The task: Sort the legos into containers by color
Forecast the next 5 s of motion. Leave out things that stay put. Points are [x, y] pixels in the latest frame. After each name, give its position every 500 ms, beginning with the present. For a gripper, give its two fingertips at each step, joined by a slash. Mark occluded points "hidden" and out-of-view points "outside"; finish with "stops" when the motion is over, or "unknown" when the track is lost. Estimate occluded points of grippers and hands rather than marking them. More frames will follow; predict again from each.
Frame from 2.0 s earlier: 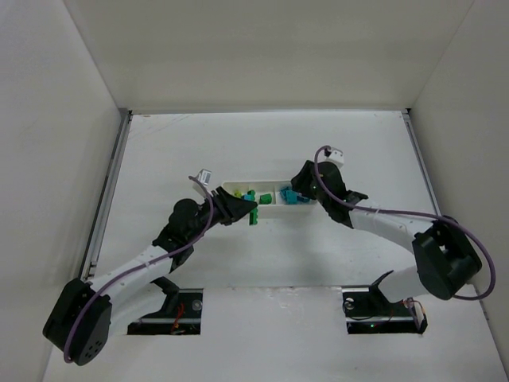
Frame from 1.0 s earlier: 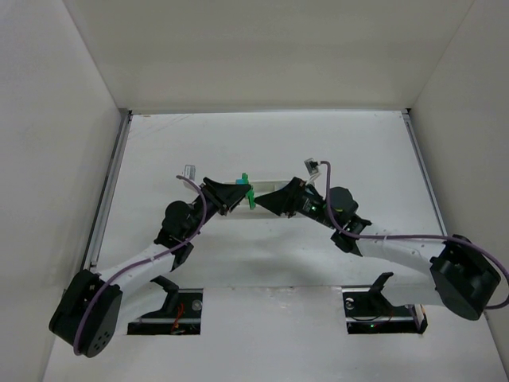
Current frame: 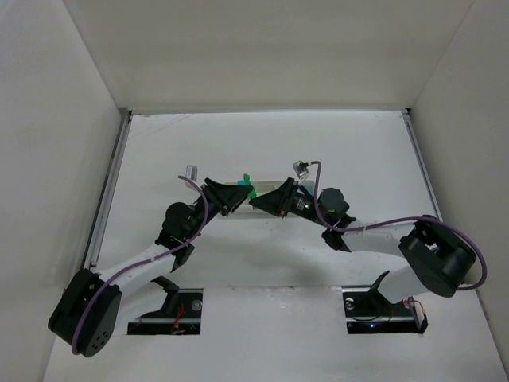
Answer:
green lego brick: [253, 201] [257, 198] [257, 198] [257, 199] [258, 201] [270, 191] [264, 180] [255, 194] [256, 193] [245, 198] [243, 199]
green lego brick: [248, 185] [252, 185] [252, 185] [252, 186] [252, 188] [247, 188] [236, 189] [233, 187] stops
blue lego brick: [242, 185] [246, 186] [246, 186] [246, 187] [246, 188] [241, 187] [230, 188] stops
robot's left gripper: [250, 190]/[251, 186] [247, 193]/[250, 189] [249, 193]/[252, 190] [250, 192]/[253, 189] [251, 191]/[253, 189] [247, 190]/[249, 188] [234, 191]/[237, 188] [231, 190]/[234, 187] stops
robot's right gripper: [250, 200]/[251, 202] [254, 200]/[254, 202] [254, 201]/[254, 202] [253, 203]/[254, 205] [254, 201]/[254, 204] [270, 190]/[269, 193] [259, 181]/[263, 184] [250, 197]/[256, 200] [251, 194]/[256, 199] [251, 194]/[257, 200] [258, 190]/[261, 192]

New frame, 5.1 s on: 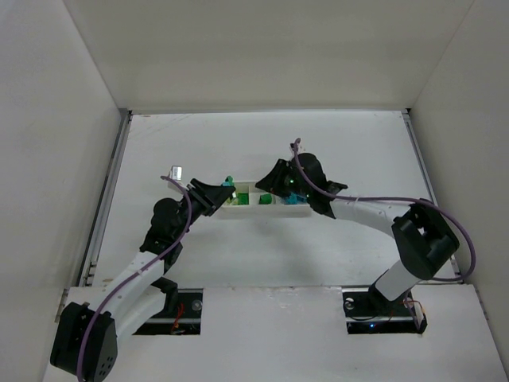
green lego brick: [231, 187] [240, 192] [255, 201] [256, 201] [259, 197] [264, 196] [267, 191] [262, 186] [258, 187] [258, 193] [260, 194]
blue lego brick: [227, 187] [235, 191] [250, 198] [251, 197] [254, 194] [249, 191] [244, 188] [239, 189] [236, 189] [236, 189] [254, 196]
robot's left gripper: [230, 190]/[233, 187] [235, 192]/[239, 189] [254, 201]/[257, 200] [254, 199]/[257, 198] [251, 196]/[255, 194] [252, 196]/[254, 194] [241, 189]/[243, 187] [238, 191]/[241, 189] [235, 191]/[237, 189] [235, 191]/[238, 189] [246, 198]/[249, 196]
robot's right gripper: [257, 185]/[259, 186] [256, 176]/[269, 178] [250, 185]/[256, 188] [252, 187]/[254, 188] [257, 183]/[259, 185] [258, 183]/[260, 185] [269, 181]/[272, 183] [260, 170]/[265, 173] [260, 175]/[267, 177] [258, 178]/[267, 181] [277, 168]/[289, 171]

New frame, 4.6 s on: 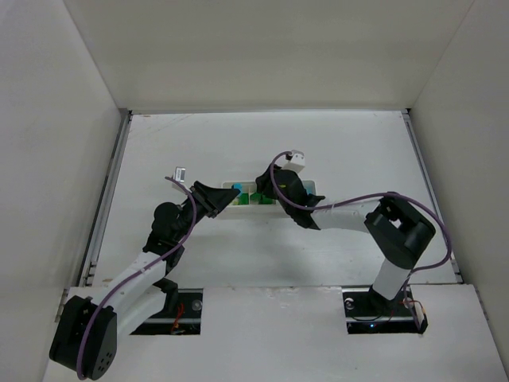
blue lego brick: [236, 189] [260, 198] [301, 192] stops
robot's left gripper: [235, 191]/[238, 189] [254, 200]/[258, 199] [295, 192]/[301, 192] [303, 190]/[312, 191] [294, 189]/[309, 192] [267, 177]/[281, 178] [232, 197]/[240, 197] [237, 198]/[243, 198] [240, 198]/[244, 198] [239, 193]/[242, 193] [238, 187]/[242, 188]
robot's right gripper: [258, 178]/[268, 181] [291, 168]/[302, 172] [320, 184]/[331, 191] [326, 187]/[336, 194] [329, 185]/[339, 193] [328, 186]/[338, 193] [324, 189]/[334, 196] [322, 188]/[332, 195] [318, 190]/[328, 196] stops

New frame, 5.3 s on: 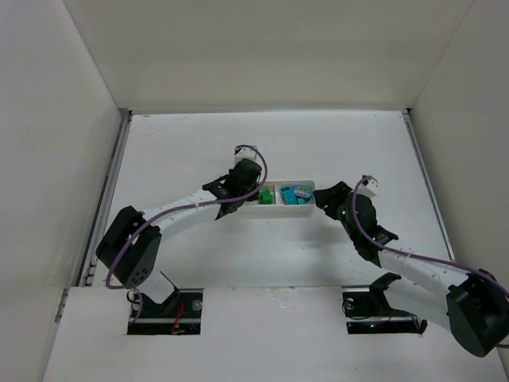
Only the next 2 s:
robot's left gripper: [249, 188]/[253, 189] [255, 189]/[260, 189] [250, 181]/[260, 181] [179, 195]/[203, 180] [163, 225]/[181, 202]
robot's right gripper: [315, 191]/[326, 198] [315, 191]/[325, 198] [314, 191]/[324, 197] [319, 189]/[327, 195] [337, 185]/[346, 194]

